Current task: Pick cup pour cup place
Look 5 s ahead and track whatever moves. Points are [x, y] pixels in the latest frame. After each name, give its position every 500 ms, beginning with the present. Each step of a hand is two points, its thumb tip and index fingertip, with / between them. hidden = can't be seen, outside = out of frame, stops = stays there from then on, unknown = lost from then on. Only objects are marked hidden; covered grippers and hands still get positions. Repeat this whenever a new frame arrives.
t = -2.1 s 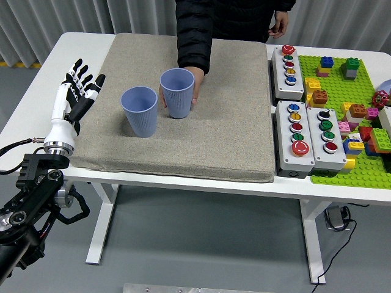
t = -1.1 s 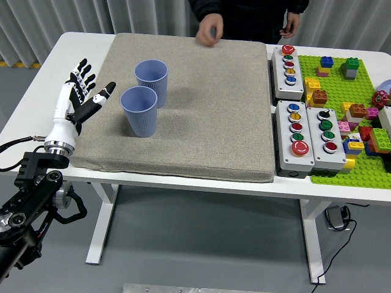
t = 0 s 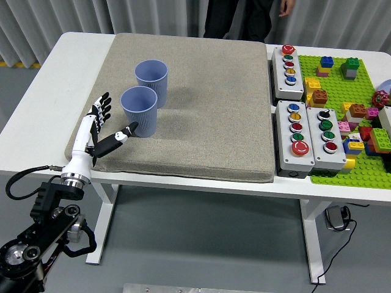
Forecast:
blue ribbed cup: [140, 111] [140, 111] [140, 111] [140, 111] [140, 111] [140, 111] [142, 111] [142, 111] [141, 112] [139, 112] [134, 105]
white and black robot hand: [136, 123]/[108, 93] [144, 132]/[115, 104] [150, 130]/[119, 103] [156, 126]/[124, 99] [156, 118]/[128, 88] [158, 118]/[131, 87] [161, 119]/[135, 90] [161, 119]/[136, 93] [159, 119]/[135, 95] [158, 116]/[132, 94] [153, 109]/[126, 88]

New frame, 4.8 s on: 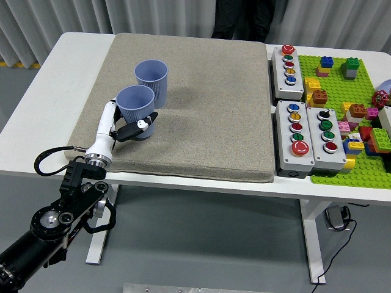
blue ribbed cup: [137, 110] [129, 98] [114, 81] [113, 65] [114, 60] [116, 55] [119, 52] [122, 53] [123, 53] [122, 51] [119, 49]
white and black robot hand: [156, 114]/[129, 93] [148, 103]/[121, 81] [133, 89]/[108, 65] [131, 76]/[110, 46] [131, 74]/[114, 40] [132, 72]/[117, 36] [134, 71]/[123, 35] [135, 73]/[128, 36] [135, 74]/[132, 37] [134, 72]/[133, 36] [131, 70]/[132, 34]

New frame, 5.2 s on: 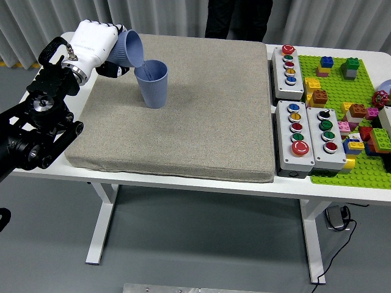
blue ribbed cup: [118, 48] [119, 49] [121, 52] [124, 53] [125, 50] [127, 46] [127, 46] [128, 48] [129, 48] [127, 44] [122, 41]
white and black robot hand: [129, 69]/[131, 34] [131, 70]/[132, 34] [132, 71]/[136, 37] [133, 72]/[138, 38] [134, 69]/[141, 36] [135, 66]/[142, 33] [135, 66]/[142, 32] [136, 68]/[144, 35] [137, 68]/[145, 35] [137, 64]/[141, 29] [135, 59]/[130, 22]

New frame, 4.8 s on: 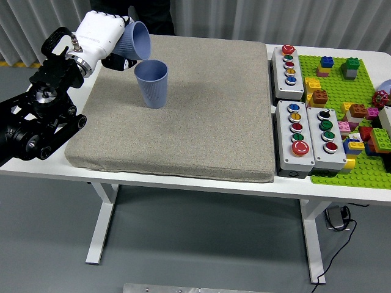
blue ribbed cup: [125, 42] [117, 38] [109, 37] [98, 51] [110, 79] [117, 99] [119, 112] [122, 117] stops
white and black robot hand: [136, 62]/[137, 24] [134, 56]/[120, 19] [130, 48]/[101, 18] [122, 57]/[89, 33] [132, 82]/[100, 64] [139, 102]/[108, 86] [140, 114]/[109, 100] [143, 119]/[113, 104] [141, 115]/[112, 101] stops

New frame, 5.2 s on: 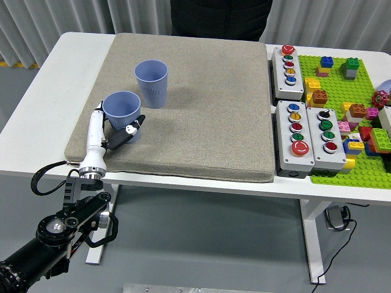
white and black robot hand: [144, 116]/[113, 99] [146, 118]/[113, 98] [145, 119]/[112, 89] [141, 121]/[108, 90] [134, 119]/[100, 88] [111, 97]/[80, 73] [66, 79]/[65, 74] [41, 82]/[62, 83] [48, 79]/[67, 80] [51, 73]/[70, 73] [53, 76]/[73, 76]

